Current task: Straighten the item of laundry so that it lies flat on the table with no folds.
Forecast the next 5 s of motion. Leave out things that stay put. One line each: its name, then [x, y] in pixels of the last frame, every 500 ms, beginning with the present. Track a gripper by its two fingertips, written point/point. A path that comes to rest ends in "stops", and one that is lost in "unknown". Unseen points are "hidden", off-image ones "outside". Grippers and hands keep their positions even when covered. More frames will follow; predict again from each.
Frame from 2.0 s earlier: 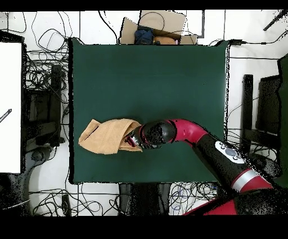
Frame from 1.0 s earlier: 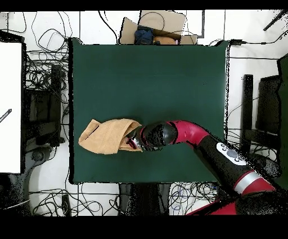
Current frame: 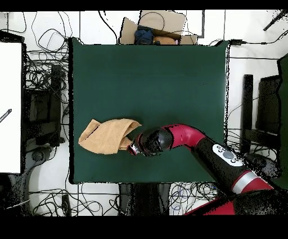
tan towel: [111, 137] [111, 137] [111, 136] [111, 136] [111, 136] [111, 136] [111, 136] [111, 137] [112, 137] [113, 139] [117, 146]
gripper: [128, 149]/[133, 143] [126, 149]/[131, 143] [125, 147]/[130, 141] [125, 147]/[130, 141] [125, 147]/[130, 141] [128, 145]/[129, 144] [128, 145]/[128, 145] [128, 145]/[128, 145] [129, 147]/[129, 147] [130, 151]/[130, 151] [133, 159]/[133, 159]

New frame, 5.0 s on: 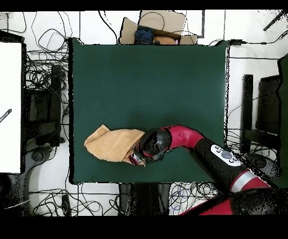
tan towel: [117, 146] [124, 150] [126, 151] [126, 152] [127, 150] [127, 149] [126, 147] [125, 145] [125, 145] [125, 144] [122, 139]
gripper: [133, 159]/[133, 159] [139, 163]/[139, 163] [141, 164]/[141, 164] [141, 165]/[141, 165] [142, 163]/[142, 163] [143, 161]/[143, 161] [139, 159]/[139, 159] [135, 155]/[135, 155] [136, 154]/[136, 154] [135, 153]/[135, 153] [127, 145]/[127, 145]

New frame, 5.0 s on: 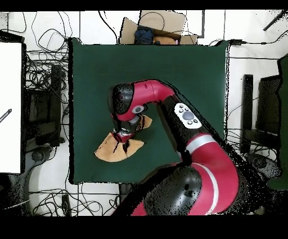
tan towel: [122, 139] [118, 131] [118, 131] [119, 130] [124, 126] [126, 127] [126, 128] [125, 130] [123, 131] [122, 131] [124, 129]
gripper: [127, 145]/[127, 145] [119, 134]/[119, 134] [120, 130]/[120, 130] [125, 129]/[125, 129] [137, 119]/[137, 119] [141, 124]/[141, 124] [141, 128]/[141, 128] [142, 130]/[142, 130] [138, 132]/[138, 132] [136, 131]/[136, 131] [138, 134]/[138, 134]

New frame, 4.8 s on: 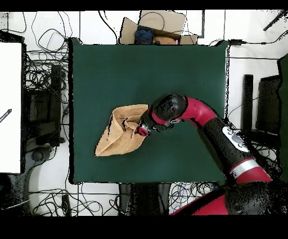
tan towel: [122, 130] [128, 127] [129, 125] [126, 123] stops
gripper: [136, 132]/[136, 132] [144, 133]/[144, 133] [150, 128]/[150, 128] [148, 129]/[148, 129] [139, 123]/[139, 123] [141, 120]/[141, 120] [141, 121]/[141, 121] [141, 121]/[141, 121] [139, 123]/[141, 121] [137, 124]/[143, 120] [140, 125]/[146, 121]

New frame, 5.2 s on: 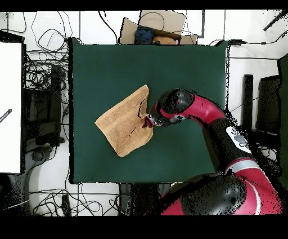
gripper: [145, 127]/[151, 122] [159, 121]/[165, 117] [174, 108]/[181, 104] [177, 98]/[184, 94] [172, 88]/[180, 82] [173, 82]/[182, 75] [173, 81]/[182, 75] [154, 87]/[162, 80] [124, 97]/[133, 90] [119, 100]/[128, 93] [124, 99]/[133, 93]

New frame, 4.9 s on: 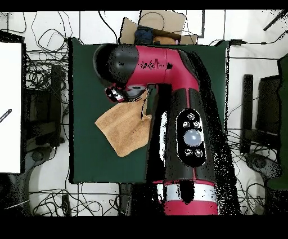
gripper: [124, 99]/[133, 93] [124, 105]/[132, 99] [123, 115]/[131, 109] [129, 117]/[136, 112] [128, 121]/[136, 116] [131, 128]/[139, 123] [137, 130]/[145, 126] [140, 131]/[147, 128] [140, 132]/[147, 129] [141, 128]/[149, 124] [145, 120]/[153, 117]

